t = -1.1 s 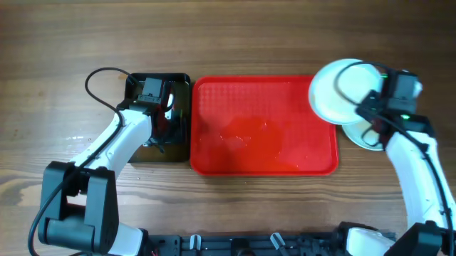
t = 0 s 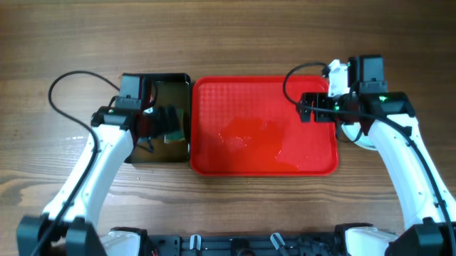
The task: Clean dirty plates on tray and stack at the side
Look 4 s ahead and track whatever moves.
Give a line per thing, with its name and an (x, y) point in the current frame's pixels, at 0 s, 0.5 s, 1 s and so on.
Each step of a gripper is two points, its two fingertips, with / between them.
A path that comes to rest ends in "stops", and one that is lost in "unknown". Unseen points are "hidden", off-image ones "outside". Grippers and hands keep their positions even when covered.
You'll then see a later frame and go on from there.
robot's left gripper: (143, 133)/(176, 123) (115, 154)/(152, 144) (113, 157)/(150, 148) (113, 157)/(151, 148) (113, 157)/(151, 148) (113, 157)/(151, 148) (113, 157)/(151, 148) (110, 160)/(148, 150) (116, 132)/(152, 131)
robot's right gripper: (298, 109)/(330, 108) (318, 125)/(358, 119) (313, 124)/(351, 119) (325, 133)/(367, 125) (317, 131)/(358, 120) (308, 137)/(346, 127) stops

